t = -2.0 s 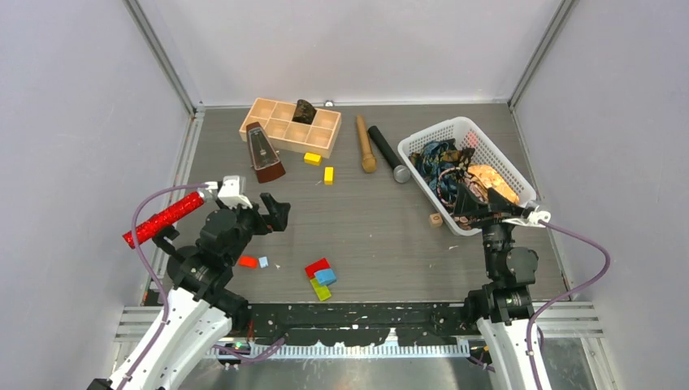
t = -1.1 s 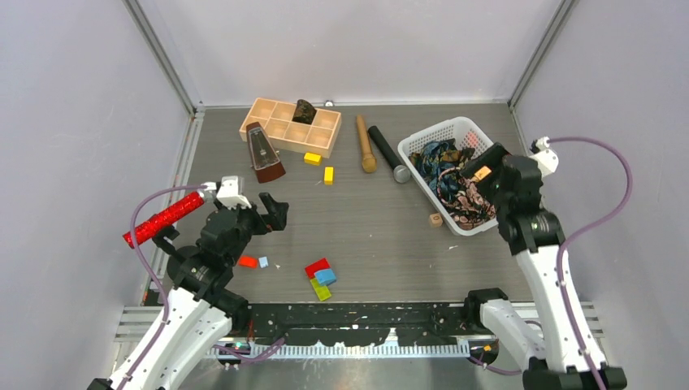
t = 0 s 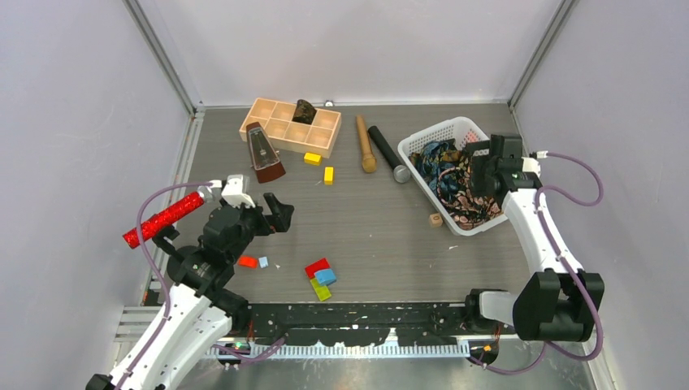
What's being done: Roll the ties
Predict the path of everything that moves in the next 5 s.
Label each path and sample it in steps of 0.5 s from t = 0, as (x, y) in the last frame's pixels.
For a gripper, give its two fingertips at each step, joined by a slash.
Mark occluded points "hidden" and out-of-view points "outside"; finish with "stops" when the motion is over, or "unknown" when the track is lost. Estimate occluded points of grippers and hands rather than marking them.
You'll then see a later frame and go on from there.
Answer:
floral patterned tie: (465, 194) (465, 194) (466, 192) (469, 182) (463, 168) (442, 147) (406, 121) (350, 135) (329, 210) (315, 229) (304, 242)
robot's left gripper: (262, 207)/(292, 205) (262, 207)/(292, 205) (262, 208)/(291, 205) (262, 208)/(291, 206) (262, 208)/(291, 206) (262, 207)/(291, 205) (259, 205)/(288, 202) (245, 209)/(277, 203) (236, 211)/(267, 204) (229, 209)/(261, 200) (226, 209)/(257, 200)
robot's right gripper: (468, 150)/(470, 180) (465, 160)/(462, 187) (464, 180)/(463, 184) (473, 145)/(473, 145) (464, 115)/(464, 115) (432, 87)/(432, 87) (383, 72)/(384, 72) (325, 97)/(325, 97) (321, 165)/(321, 165) (289, 222)/(290, 222) (281, 236)/(304, 231)

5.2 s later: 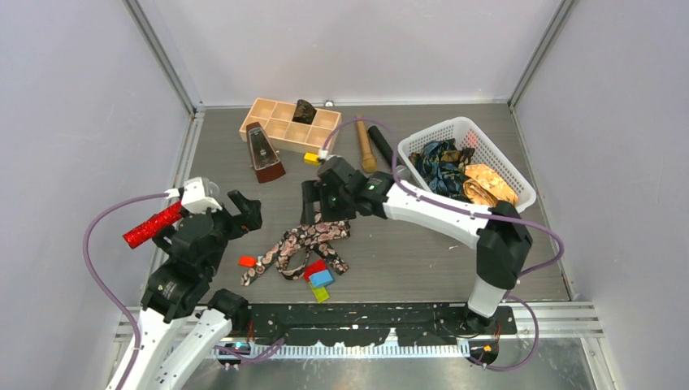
floral patterned tie: (300, 246) (304, 242) (304, 242) (304, 242) (307, 240) (305, 219) (302, 197) (303, 170) (319, 120) (322, 124) (314, 119)
small light blue block: hidden hidden hidden hidden (265, 255) (263, 250) (261, 244) stops
robot's left gripper: (227, 209)/(259, 200) (247, 210)/(278, 201) (260, 230)/(288, 216) (279, 236)/(304, 220) (292, 235)/(307, 225) (299, 221)/(300, 220) (294, 176)/(296, 176) (294, 119)/(296, 119) (317, 86)/(318, 86) (317, 77)/(319, 77) (304, 73)/(306, 73)
robot's right gripper: (304, 220)/(331, 217) (341, 216)/(367, 222) (332, 214)/(355, 219) (338, 219)/(361, 223) (344, 219)/(367, 223) (351, 216)/(374, 221) (354, 212)/(378, 217) (355, 209)/(380, 216) (335, 203)/(356, 212) (331, 191)/(344, 200) (340, 204)/(347, 209)

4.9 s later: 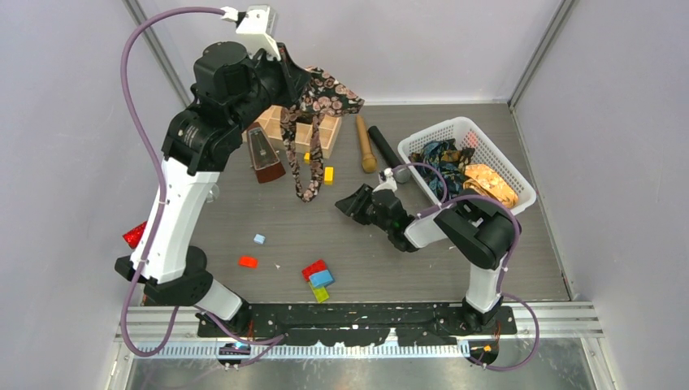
floral patterned tie: (314, 119) (312, 122) (311, 122) (311, 121) (312, 120) (306, 149) (330, 169) (332, 179) (344, 164) (339, 167) (350, 182)
robot's left gripper: (307, 73)/(309, 73) (302, 70)/(304, 71) (302, 70)/(304, 70) (302, 70)/(304, 70) (302, 70)/(304, 70) (274, 88)/(277, 88) (265, 124)/(267, 124) (274, 136)/(275, 136) (292, 166)/(293, 165) (296, 168)/(297, 167) (298, 184)/(316, 174)
robot's right gripper: (337, 203)/(344, 207) (324, 198)/(339, 205) (314, 194)/(328, 201) (309, 192)/(322, 201) (304, 194)/(312, 199) (344, 196)/(345, 197) (411, 135)/(412, 135) (373, 162)/(373, 162) (399, 109)/(400, 108) (417, 91)/(417, 91) (396, 60)/(397, 59)

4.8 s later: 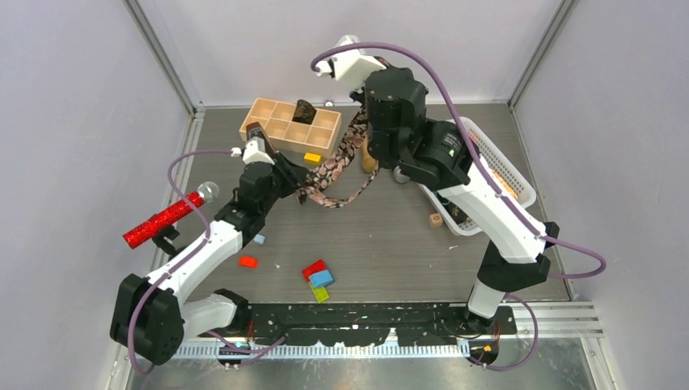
floral patterned tie: (341, 167) (366, 207) (371, 215) (377, 222) (380, 230) (381, 235) (381, 235) (381, 235) (375, 226) (356, 201) (338, 175)
robot's left gripper: (295, 175)/(306, 169) (297, 185)/(316, 174) (306, 172)/(324, 166) (326, 146)/(347, 160) (355, 187)/(367, 201) (384, 185)/(398, 200) (389, 172)/(407, 187) (389, 158)/(398, 164) (391, 158)/(393, 159) (390, 109)/(391, 110) (381, 12)/(383, 13)
robot's right gripper: (405, 70)/(405, 69) (391, 53)/(392, 53) (406, 37)/(408, 36) (392, 73)/(393, 73) (380, 113)/(381, 113) (378, 123)/(379, 122) (376, 131)/(377, 131) (376, 135)/(377, 135) (369, 129)/(381, 125) (432, 105)/(467, 105) (425, 151)/(457, 149)

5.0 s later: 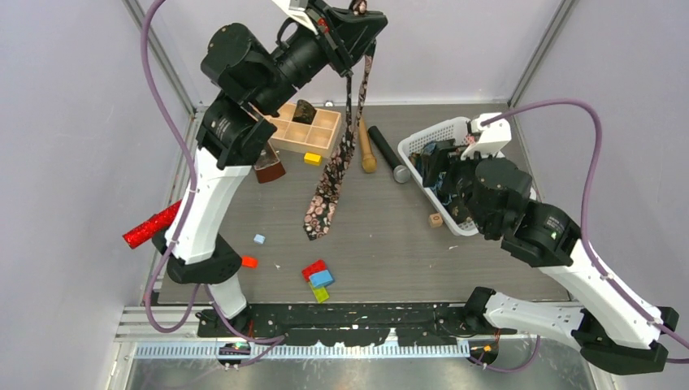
floral patterned tie: (336, 172) (339, 173) (343, 174) (340, 178) (338, 181) (337, 184) (336, 186) (380, 175) (437, 180) (410, 209) (375, 252)
robot's left gripper: (383, 14)/(385, 15) (379, 40)/(380, 41) (366, 41)/(367, 42) (356, 47)/(358, 48) (347, 53)/(348, 54) (358, 55)/(360, 56) (353, 52)/(355, 53) (340, 56)/(342, 57) (368, 103)/(370, 103) (348, 136)/(349, 137) (311, 182)/(312, 182)
robot's right gripper: (424, 154)/(455, 152) (395, 178)/(424, 168) (359, 208)/(382, 193) (337, 217)/(358, 200) (334, 208)/(359, 195) (333, 202)/(358, 190) (354, 188)/(355, 188) (406, 173)/(406, 173) (486, 197)/(486, 197) (469, 201)/(469, 201) (410, 232)/(411, 232)

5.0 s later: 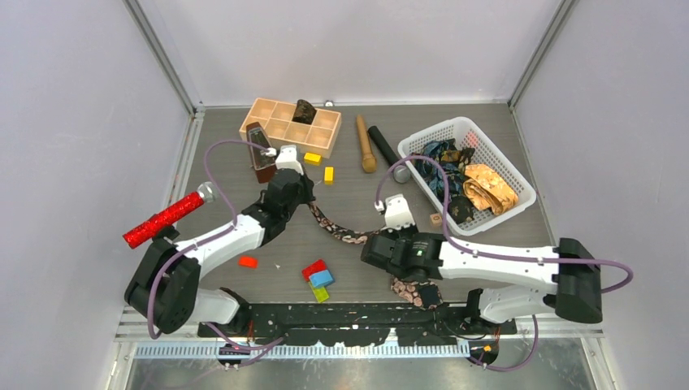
floral patterned tie: (375, 253) (361, 259) (351, 265) (350, 267) (351, 267) (351, 267) (351, 267) (351, 263) (357, 249) (370, 238) (372, 240)
robot's left gripper: (310, 182)/(311, 181) (286, 174)/(288, 173) (274, 168)/(275, 168) (275, 167)/(276, 167) (278, 166)/(279, 166) (279, 167)/(281, 166) (279, 165)/(281, 165) (281, 165)/(282, 165) (284, 167)/(285, 167) (299, 180)/(300, 179) (289, 182)/(301, 179)
robot's right gripper: (409, 234)/(409, 234) (372, 251)/(372, 251) (333, 254)/(338, 253) (341, 247)/(362, 245) (397, 260)/(413, 266) (392, 272)/(406, 279) (402, 280)/(415, 287) (404, 283)/(405, 284) (439, 261)/(439, 261) (465, 258)/(465, 258) (468, 259)/(469, 259)

